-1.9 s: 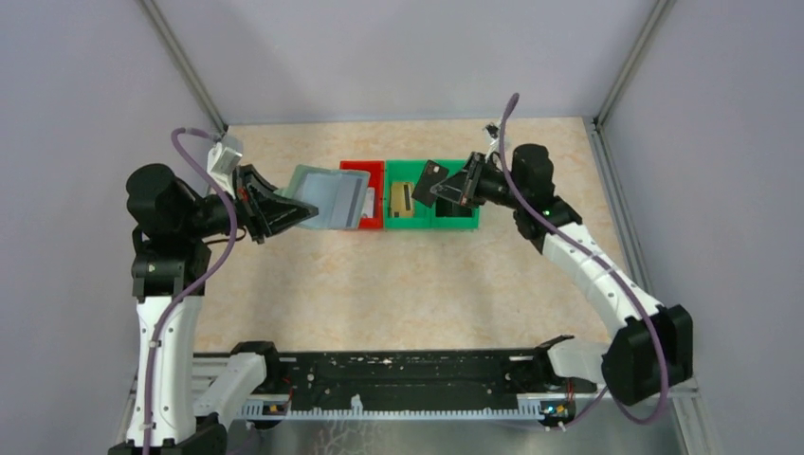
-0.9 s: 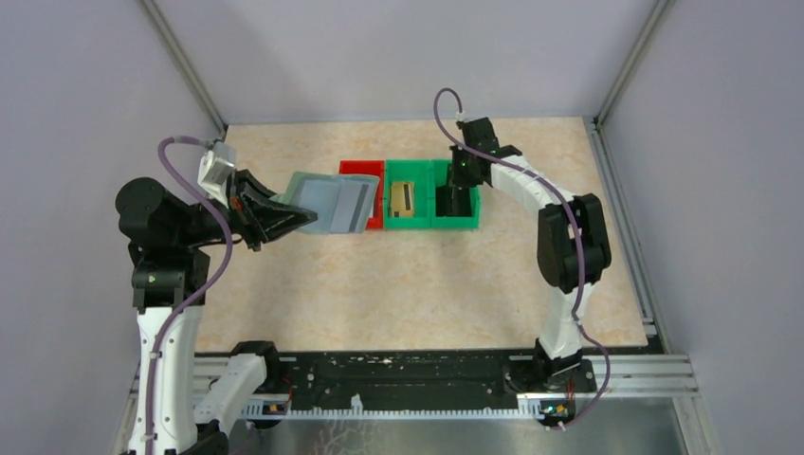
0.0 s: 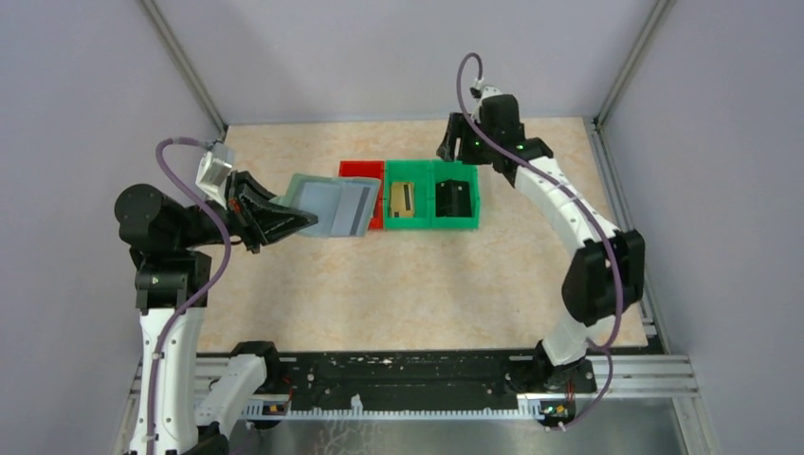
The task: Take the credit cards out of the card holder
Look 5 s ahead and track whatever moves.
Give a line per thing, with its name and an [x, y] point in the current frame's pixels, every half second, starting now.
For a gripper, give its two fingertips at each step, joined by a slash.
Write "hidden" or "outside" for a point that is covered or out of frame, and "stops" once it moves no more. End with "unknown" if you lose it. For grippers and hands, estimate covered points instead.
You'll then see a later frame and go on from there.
robot's left gripper: [316, 213]/[317, 214] [315, 217]/[316, 217] [314, 219]/[314, 219] [319, 211]/[319, 211] [316, 201]/[321, 219] [323, 213]/[325, 229] [320, 211]/[320, 212] stops
robot's right gripper: [438, 152]/[461, 153] [393, 186]/[395, 161] [374, 222]/[366, 203] [342, 226]/[342, 222] [339, 228]/[339, 226] [340, 225]/[341, 223] [342, 230]/[347, 223] [351, 229]/[353, 225] [356, 236]/[358, 229] [358, 233]/[360, 228] [362, 224]/[363, 221]

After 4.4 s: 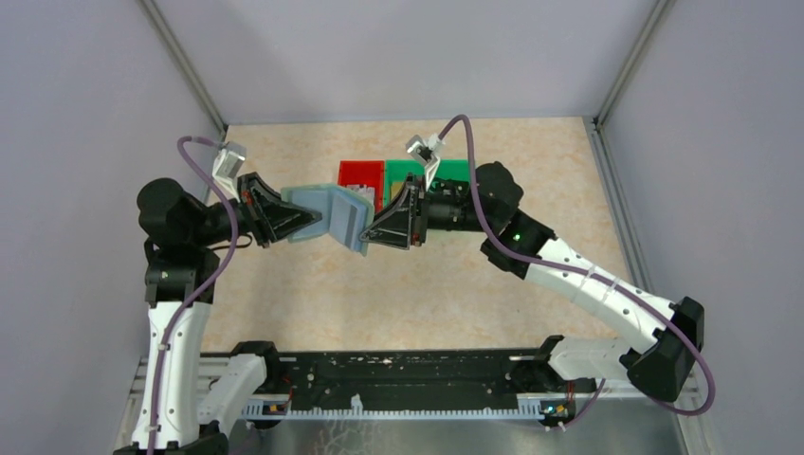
silver credit card: [347, 224] [348, 219] [350, 220] [346, 226] [344, 230] [344, 229] [321, 232] [347, 233] [340, 229] [318, 228] [315, 232]
robot's left gripper: [320, 212]/[320, 212] [320, 212]/[320, 213] [320, 216]/[320, 216] [320, 218]/[320, 218] [320, 220]/[320, 221] [320, 223]/[320, 223] [319, 226]/[319, 226] [316, 208]/[320, 229] [311, 212]/[322, 245] [315, 221]/[325, 253] [318, 231]/[320, 237]
robot's right gripper: [358, 234]/[360, 229] [362, 225]/[363, 222] [360, 217]/[365, 209] [354, 233]/[358, 220] [329, 241]/[334, 230] [330, 233]/[334, 226] [326, 230]/[328, 226] [333, 230]/[335, 228] [323, 210]/[327, 208] [337, 221]/[341, 218] [339, 231]/[343, 228]

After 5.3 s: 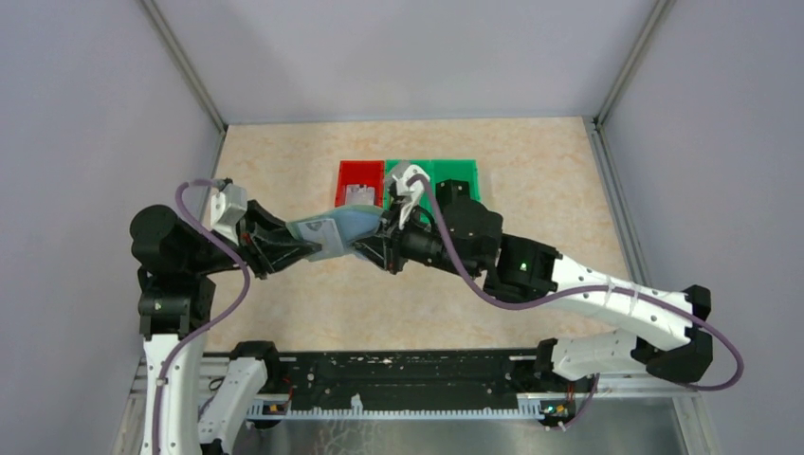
green card holder with clear sleeves: [337, 234] [334, 241] [337, 235] [338, 230] [337, 223] stops
silver credit card: [322, 238] [318, 245] [320, 241] [323, 234] [324, 227] [326, 222] stops
robot's left gripper: [319, 235]/[320, 242] [317, 234]/[317, 243] [317, 232]/[316, 237] [318, 226]/[318, 227] [323, 221]/[323, 221] stops
robot's right gripper: [348, 240]/[350, 236] [338, 250]/[340, 246] [342, 243]/[343, 240] [344, 241]/[345, 238] [362, 225]/[369, 206] [387, 189]/[396, 169] [369, 210]/[370, 199] [349, 230]/[349, 225] [339, 237]/[339, 234] [354, 225]/[354, 221] [338, 226]/[338, 226]

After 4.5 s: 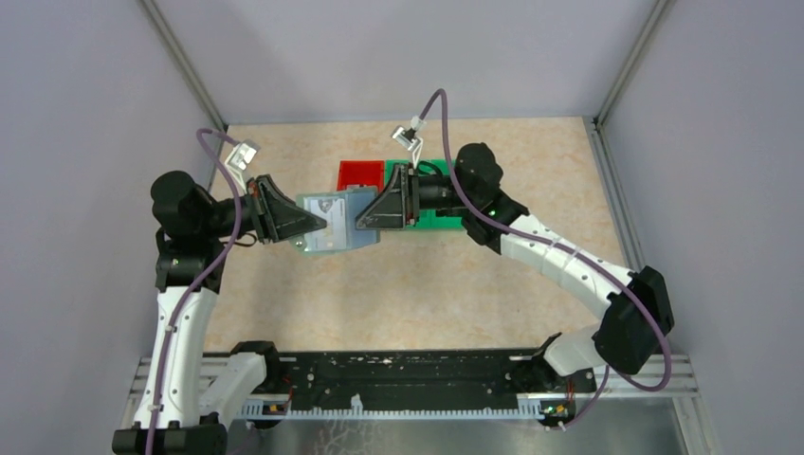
robot's right gripper: [354, 225]/[355, 220] [338, 227]/[338, 226] [336, 224]/[336, 224] [341, 224]/[341, 224] [346, 225]/[346, 225] [349, 225]/[348, 224] [346, 223]/[346, 222] [340, 227]/[340, 227] [339, 227]/[339, 227] [346, 230]/[345, 229] [344, 222]/[341, 220]

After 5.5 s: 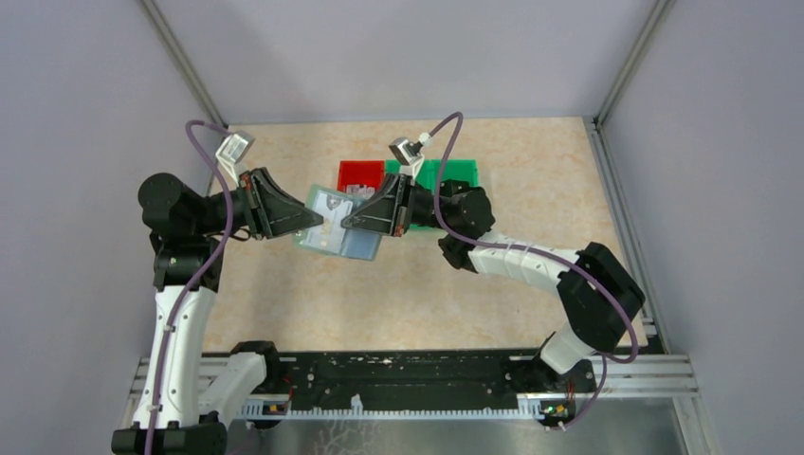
green card holder with clear sleeves: [340, 224] [335, 224] [335, 218] [335, 213] [334, 209] [334, 211] [334, 212] stops
silver credit card: [333, 222] [340, 225] [379, 215] [419, 205] [454, 201] [451, 197] [371, 165] [366, 176] [364, 189] [362, 200] [362, 200]
robot's right gripper: [341, 221]/[341, 220] [348, 225]/[348, 224] [363, 224]/[363, 223] [416, 192]/[416, 192] [458, 200]/[459, 200] [455, 195]/[456, 195] [379, 161]/[380, 161] [362, 197]/[362, 197] [349, 188]/[366, 186] [353, 164]/[377, 152] [382, 219]/[387, 209]

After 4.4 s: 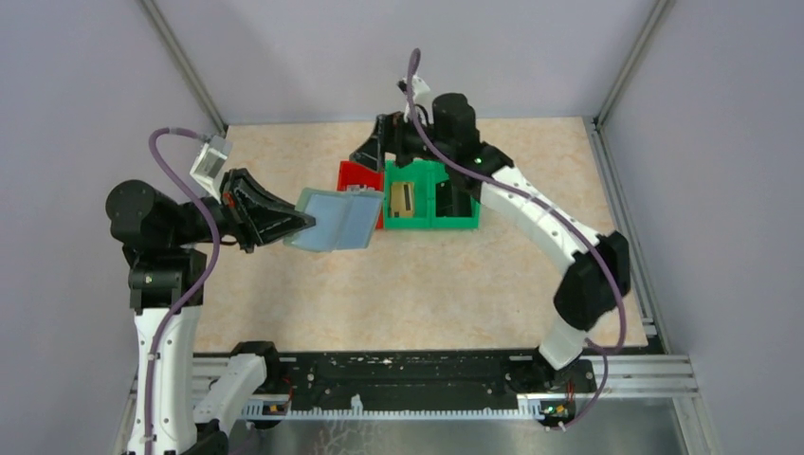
robot's left gripper: [314, 215]/[314, 215] [313, 214]/[313, 214] [313, 213]/[313, 213] [313, 210]/[313, 210] [314, 204]/[314, 204] [314, 204]/[314, 204] [314, 207]/[314, 207] [314, 207]/[314, 207] [317, 206]/[317, 206] [316, 210]/[316, 210] [307, 197]/[322, 222]
robot's right gripper: [349, 158]/[374, 148] [379, 217]/[387, 207] [383, 230]/[374, 215] [376, 225]/[373, 221] [380, 229]/[375, 223] [379, 227]/[377, 225] [365, 221]/[365, 219] [354, 220]/[354, 219] [358, 220]/[358, 219] [352, 216]/[352, 215] [361, 223]/[362, 222]

